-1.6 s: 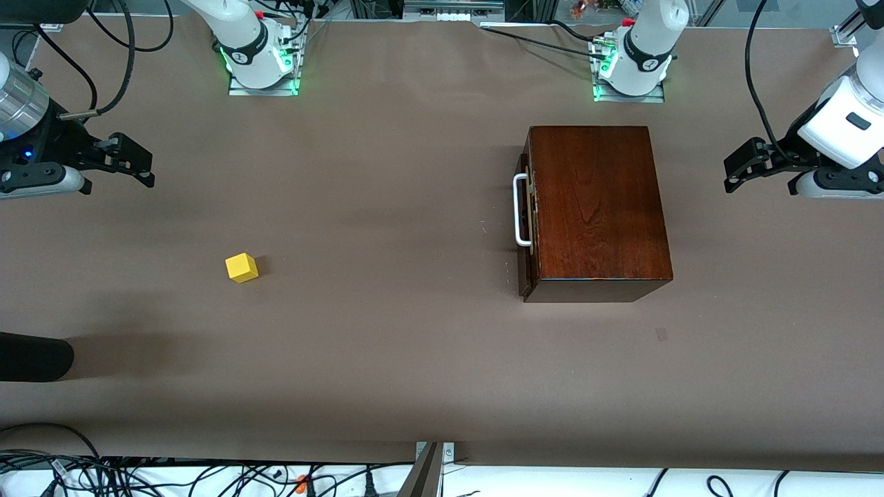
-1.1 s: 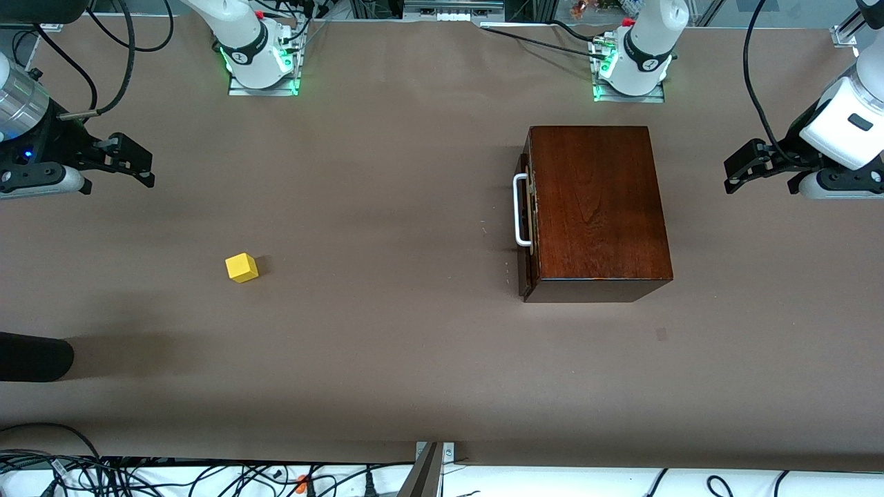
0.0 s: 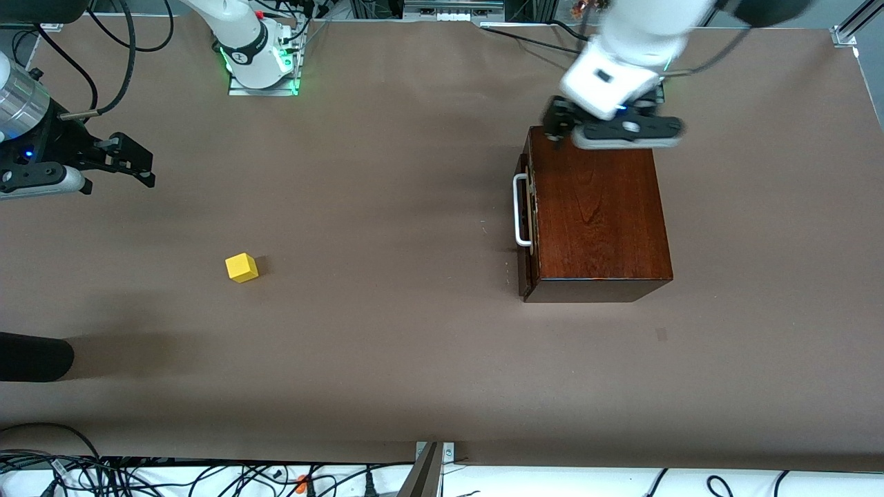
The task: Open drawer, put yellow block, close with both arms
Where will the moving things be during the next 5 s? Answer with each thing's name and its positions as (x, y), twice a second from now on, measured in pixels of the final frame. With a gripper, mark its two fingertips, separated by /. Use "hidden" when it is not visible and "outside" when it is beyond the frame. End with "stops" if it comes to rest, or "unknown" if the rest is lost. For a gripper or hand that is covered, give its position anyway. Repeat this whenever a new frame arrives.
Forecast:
wooden drawer with white handle: (568, 213) (568, 213) (568, 213) (568, 213) (568, 213) (565, 213) (555, 213) (535, 213) (520, 213) (510, 213) (501, 213)
robot's left gripper: (557, 145)/(611, 144) (491, 153)/(539, 148) (484, 189)/(527, 186) (479, 202)/(519, 200) (484, 205)/(523, 202) (478, 208)/(517, 205) (468, 208)/(506, 205) (444, 209)/(482, 206) (424, 208)/(462, 206) (406, 210)/(445, 209) (435, 191)/(481, 188)

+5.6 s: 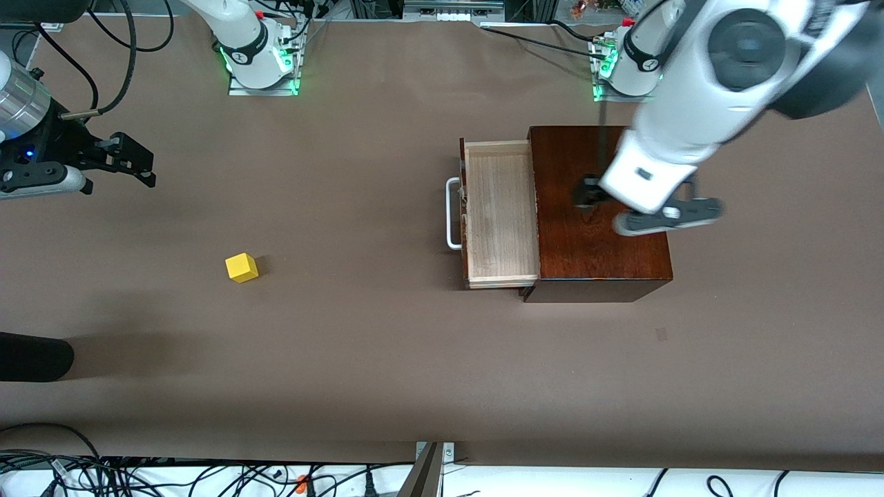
robot's left gripper: (581, 207)/(634, 199) (663, 205)/(717, 198) (716, 181)/(770, 181) (720, 182)/(774, 185) (719, 184)/(773, 186) (718, 188)/(771, 190) (726, 187)/(782, 190) (731, 192)/(788, 194) stops
robot's right gripper: (93, 189)/(151, 183) (93, 189)/(151, 183) (93, 189)/(151, 183) (93, 189)/(151, 183) (93, 189)/(151, 183) (93, 189)/(151, 183) (93, 191)/(151, 185) (92, 201)/(148, 197) (119, 219)/(171, 214) (148, 236)/(195, 226) (180, 254)/(222, 245)

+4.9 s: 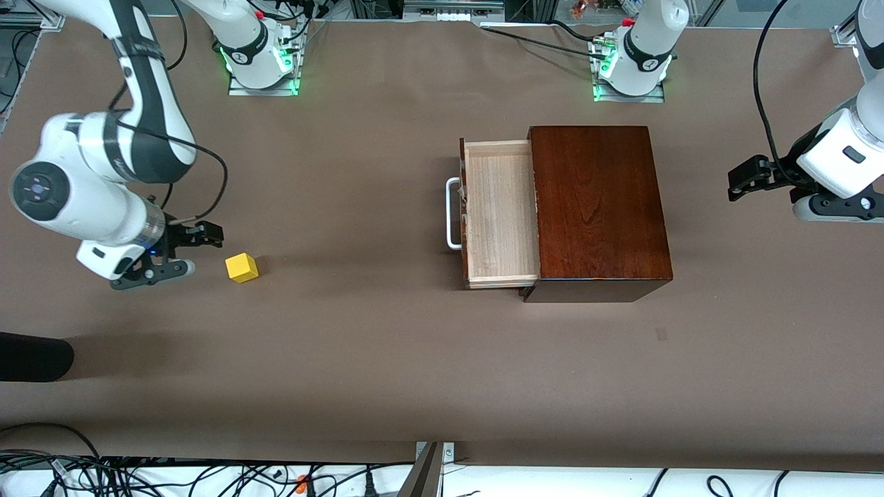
yellow block: (242, 268) (242, 268) (242, 268) (242, 268) (243, 267) (247, 266) (293, 252) (390, 223) (473, 196) (491, 185) (489, 194)
robot's right gripper: (173, 253)/(216, 243) (196, 262)/(235, 252) (211, 266)/(248, 257) (218, 265)/(252, 257) (226, 264)/(249, 259) (226, 266)/(247, 259) (257, 260)/(278, 245) (371, 235)/(386, 214) (461, 204)/(468, 182) (479, 194)/(483, 174) (478, 205)/(482, 185)

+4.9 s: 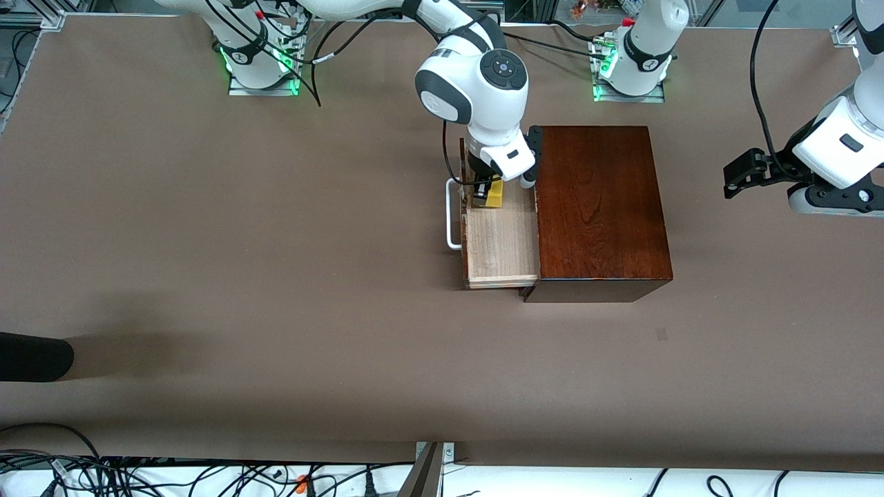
robot's left gripper: (728, 193)/(787, 196) (728, 192)/(787, 196) (731, 192)/(791, 195) (734, 192)/(794, 195) (728, 191)/(788, 195) (664, 174)/(723, 187) (536, 127)/(585, 157) (456, 94)/(490, 130) (429, 114)/(437, 153) (422, 151)/(417, 186) (445, 173)/(442, 208)
robot's right gripper: (479, 202)/(482, 182) (476, 210)/(479, 191) (476, 213)/(477, 193) (478, 217)/(482, 185) (425, 224)/(445, 185) (258, 267)/(307, 227) (141, 196)/(201, 168) (119, 176)/(175, 162) (112, 180)/(166, 171) (108, 189)/(161, 182) (110, 190)/(164, 183)

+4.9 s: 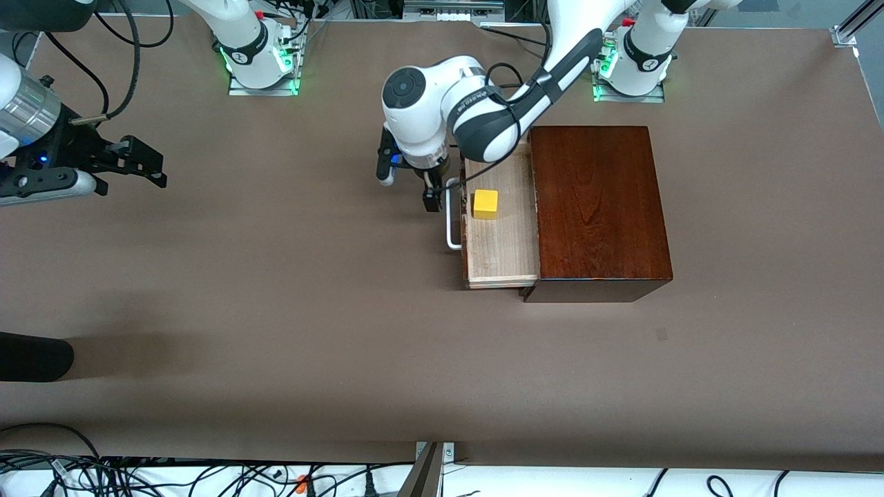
yellow block: (485, 204) (485, 204) (487, 204) (503, 203) (517, 203) hidden hidden hidden hidden hidden hidden
wooden drawer with white handle: (499, 213) (499, 213) (501, 213) (516, 213) (534, 213) (554, 213) (568, 213) stops
robot's left gripper: (442, 172)/(439, 207) (451, 176)/(450, 212) (459, 178)/(458, 214) (473, 179)/(475, 216) (494, 183)/(498, 221) (521, 192)/(529, 230) (504, 192)/(516, 230) (521, 189)/(551, 229) (600, 194)/(646, 232) (708, 185)/(765, 210) (734, 182)/(793, 191)
robot's right gripper: (109, 190)/(163, 183) (105, 191)/(159, 184) (94, 191)/(149, 185) (84, 190)/(138, 186) stops

